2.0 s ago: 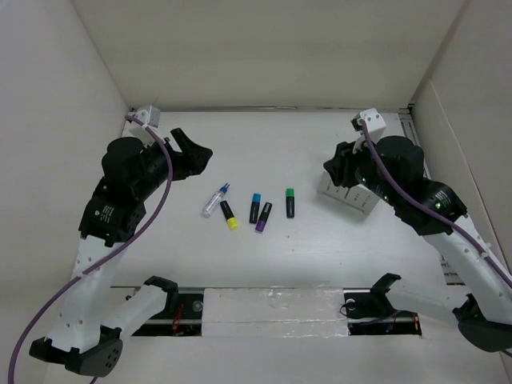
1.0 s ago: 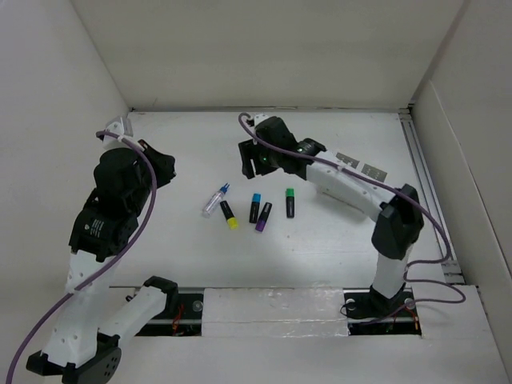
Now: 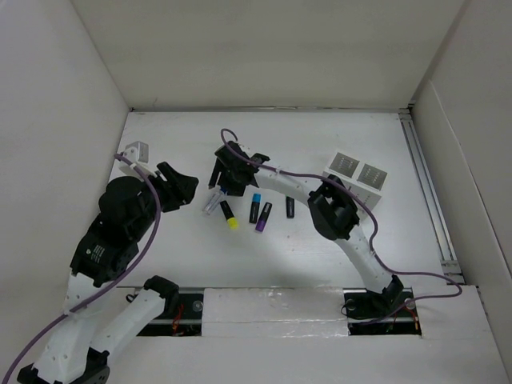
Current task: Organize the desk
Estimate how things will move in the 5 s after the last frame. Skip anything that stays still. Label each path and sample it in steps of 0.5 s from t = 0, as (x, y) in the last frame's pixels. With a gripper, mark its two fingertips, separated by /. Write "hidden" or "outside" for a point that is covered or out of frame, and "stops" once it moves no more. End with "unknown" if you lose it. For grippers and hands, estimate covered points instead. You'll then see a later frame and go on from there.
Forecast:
clear spray bottle with blue cap: (215, 200) (215, 200) (205, 194) (247, 161) (357, 141) hidden hidden hidden (337, 166) (337, 166) hidden
green-capped highlighter: (290, 202) (290, 202) (290, 202) (290, 202) (290, 202) (290, 202) (290, 202) (290, 202) (290, 202) (292, 202) (302, 172)
robot's left gripper: (185, 181)/(196, 177) (177, 178)/(189, 175) (174, 177)/(186, 174) (176, 170)/(190, 167) (220, 159)/(236, 158) (256, 163)/(275, 166) (234, 169)/(253, 169) (210, 173)/(229, 171) (216, 165)/(236, 163) (216, 163)/(236, 162) (220, 165)/(239, 163)
robot's right gripper: (211, 185)/(229, 191) (217, 189)/(226, 192) (208, 185)/(214, 188) (219, 159)/(225, 163) (367, 125)/(374, 130) (369, 139)/(377, 143) (343, 145)/(356, 149) (330, 141)/(330, 141) (289, 192)/(306, 189) (287, 193)/(300, 191) (290, 169)/(298, 169)

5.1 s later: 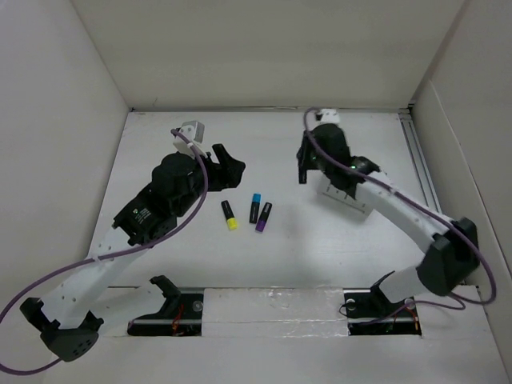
green-capped highlighter: (303, 168) (378, 153) (375, 171) (368, 186) (374, 186) stops
robot's left gripper: (223, 164)/(242, 163) (237, 161)/(255, 161) (237, 159)/(256, 159) (232, 163)/(251, 163) (229, 152)/(248, 152) (216, 165)/(235, 164) (212, 167)/(232, 166) (209, 166)/(229, 165) stops
robot's right gripper: (301, 153)/(309, 153) (386, 140)/(394, 144) (385, 157)/(392, 161) (379, 149)/(384, 152) (289, 189)/(306, 188) (265, 204)/(281, 203) (264, 202)/(275, 203) (271, 205)/(283, 206) (270, 211)/(289, 213) (265, 218)/(284, 221) (264, 215)/(279, 219)

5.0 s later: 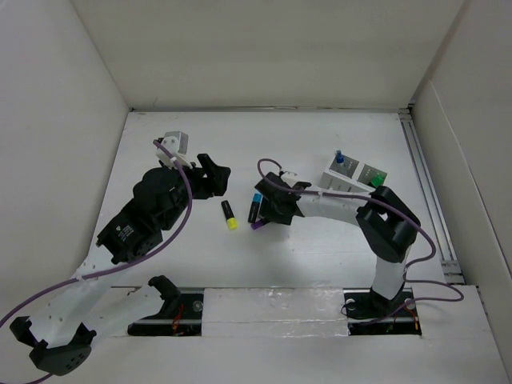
robot's right gripper: (264, 215)/(279, 219) (264, 205)/(279, 209) (271, 208)/(288, 209) (268, 215)/(285, 218) (273, 224)/(280, 225) (273, 218)/(278, 218) (265, 202)/(278, 203) (260, 207)/(271, 208) (263, 209)/(275, 210) (260, 212)/(273, 213) (262, 214)/(272, 215)

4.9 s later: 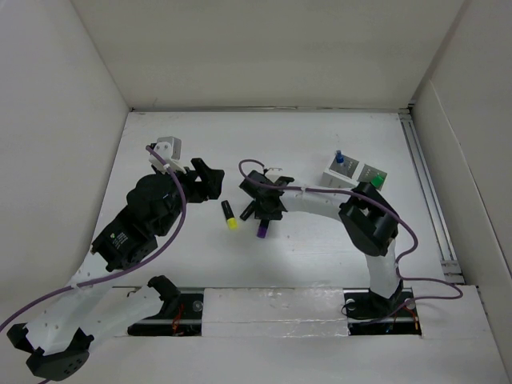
purple-capped highlighter: (264, 223) (266, 224) (313, 182) (367, 161) (377, 164) (370, 173) hidden hidden hidden hidden hidden
robot's left gripper: (200, 170)/(221, 170) (200, 170)/(221, 170) (209, 168)/(230, 168) (214, 159)/(235, 159) (216, 155)/(237, 155) (216, 155)/(238, 155) (204, 160)/(226, 158) (198, 160)/(220, 158) (196, 169)/(217, 167) (192, 173)/(214, 172) (192, 172)/(215, 172)
robot's right gripper: (263, 215)/(272, 216) (265, 214)/(272, 214) (300, 171)/(307, 173) (383, 143)/(389, 148) (381, 152)/(388, 157) (379, 158)/(386, 162) (374, 156)/(380, 160) (269, 196)/(286, 196) (247, 202)/(266, 202) (243, 199)/(257, 201) (252, 201)/(260, 202)

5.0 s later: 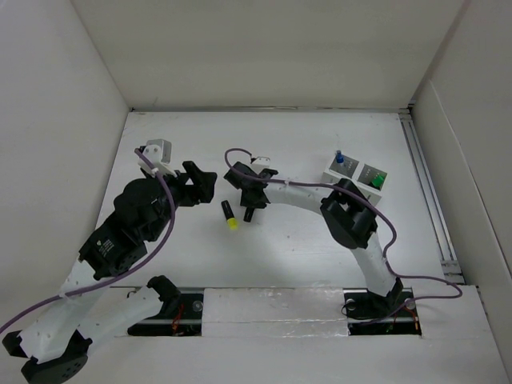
blue-capped highlighter: (251, 208) (277, 205) (360, 168) (378, 167) (374, 172) hidden (362, 186) stops
yellow-capped highlighter: (229, 215) (229, 215) (229, 215) (229, 215) (229, 215) (229, 215) (229, 215) (229, 215) (239, 214) (314, 159) (376, 167)
robot's left gripper: (192, 173)/(215, 172) (210, 173)/(231, 173) (226, 173)/(245, 172) (224, 170)/(243, 168) (224, 170)/(243, 168) (221, 168)/(240, 166) (192, 159)/(210, 156) (169, 167)/(188, 162) (166, 169)/(186, 164) (205, 159)/(226, 156) (231, 160)/(251, 159)
robot's right gripper: (251, 201)/(258, 202) (277, 195)/(285, 196) (372, 148)/(379, 153) (385, 156)/(393, 160) (378, 160)/(390, 167) (365, 156)/(365, 156) (244, 195)/(261, 191) (224, 204)/(238, 198) (225, 206)/(231, 204) (301, 141)/(308, 142) (380, 152)/(386, 155)

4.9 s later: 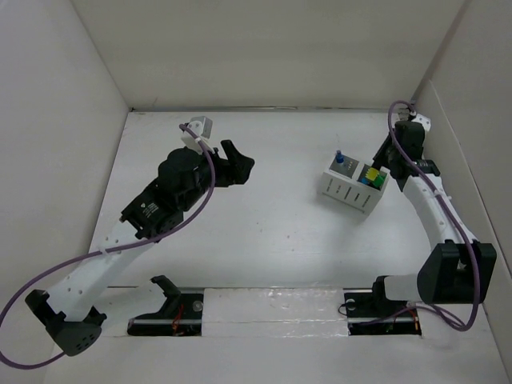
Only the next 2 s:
yellow-capped highlighter: (376, 166) (377, 170) (369, 175) (366, 181) hidden
robot's right gripper: (379, 152)/(386, 155) (386, 155)/(393, 158) (377, 159)/(387, 164) (377, 157)/(389, 163) (327, 195)/(329, 195)

